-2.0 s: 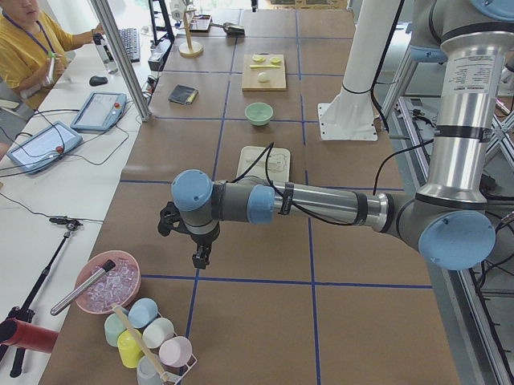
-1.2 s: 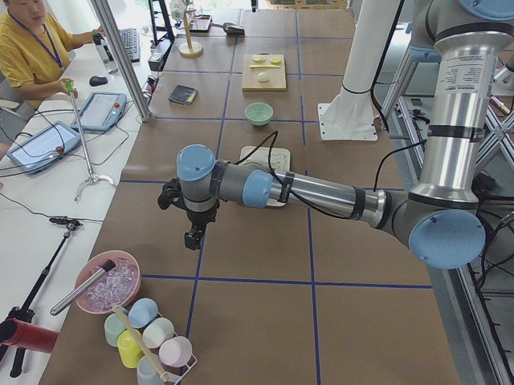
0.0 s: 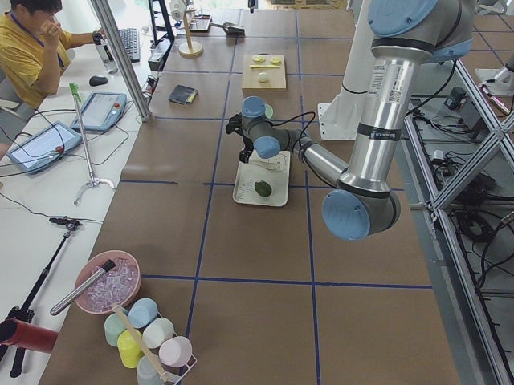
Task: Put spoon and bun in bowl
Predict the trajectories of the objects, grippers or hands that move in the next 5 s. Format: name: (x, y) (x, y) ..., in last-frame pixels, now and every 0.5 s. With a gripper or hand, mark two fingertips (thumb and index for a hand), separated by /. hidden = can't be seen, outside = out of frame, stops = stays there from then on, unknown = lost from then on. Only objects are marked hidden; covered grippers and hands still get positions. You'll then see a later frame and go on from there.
white spoon: (259, 156) (259, 156) (259, 156) (259, 156) (259, 156) (258, 153) (256, 125) (254, 105) (252, 108) (250, 112) (250, 113)
hand on the right: (97, 34)/(103, 33) (92, 44)/(98, 46) (87, 55)/(92, 59) (83, 64)/(88, 71) stops
robot's left gripper: (246, 162)/(257, 148) (254, 163)/(262, 148) (256, 167)/(262, 154) (257, 169)/(263, 157) (259, 166)/(261, 162) (259, 158)/(260, 156) (255, 129)/(255, 126) (253, 108)/(253, 105) (253, 108)/(253, 105) (252, 114)/(254, 102) (243, 120)/(248, 106)
robot's right gripper: (252, 15)/(250, 10) (252, 15)/(250, 10) (252, 16)/(249, 11) (252, 16)/(249, 11) (252, 16)/(249, 11) (252, 16)/(249, 11) (252, 16)/(249, 11) (252, 16)/(250, 12) (252, 16)/(250, 12) (252, 17)/(249, 13) (251, 34)/(249, 31)

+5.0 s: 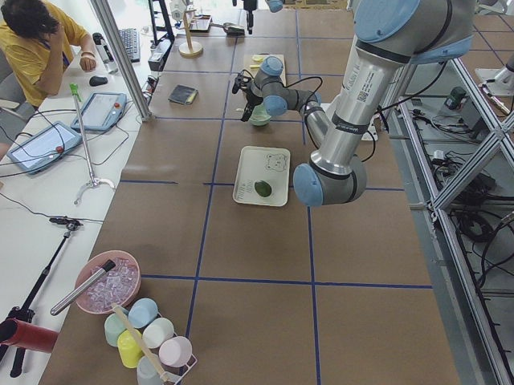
robot's right gripper: (251, 37)/(249, 33) (255, 63)/(256, 60) (262, 73)/(263, 68) (264, 78)/(265, 71) (265, 81)/(266, 74) (263, 82)/(264, 75) (262, 82)/(262, 75) (262, 82)/(263, 75) (262, 82)/(263, 76) (261, 81)/(261, 79) (257, 88)/(258, 85)

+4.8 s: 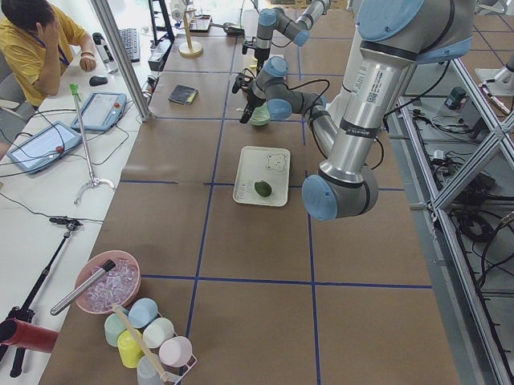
hand on the left: (47, 26)/(54, 21) (46, 26)/(52, 21) (45, 26)/(50, 21) (47, 26)/(52, 22) (54, 27)/(58, 23) (60, 28)/(64, 25) (56, 42)/(61, 40) (43, 68)/(49, 68) (30, 94)/(36, 96) outside outside
hand on the right: (83, 64)/(88, 71) (83, 64)/(88, 71) (83, 64)/(88, 71) (83, 64)/(87, 70) (82, 63)/(87, 70) (82, 63)/(87, 70) (78, 51)/(81, 56) (70, 28)/(70, 29) (62, 5)/(59, 2) stops
robot's left gripper: (241, 122)/(248, 107) (232, 122)/(239, 105) (223, 125)/(231, 108) (221, 126)/(230, 109) (221, 126)/(230, 109) (218, 140)/(229, 123) (206, 176)/(223, 162) (190, 213)/(209, 195) (211, 250)/(226, 225) (222, 262)/(233, 235) (219, 262)/(231, 235)
robot's right gripper: (258, 83)/(258, 81) (258, 95)/(259, 92) (262, 107)/(263, 104) (263, 112)/(264, 108) (261, 114)/(264, 108) (255, 102)/(260, 94) (248, 56)/(252, 51) (249, 20)/(250, 14) (257, 4)/outside stops

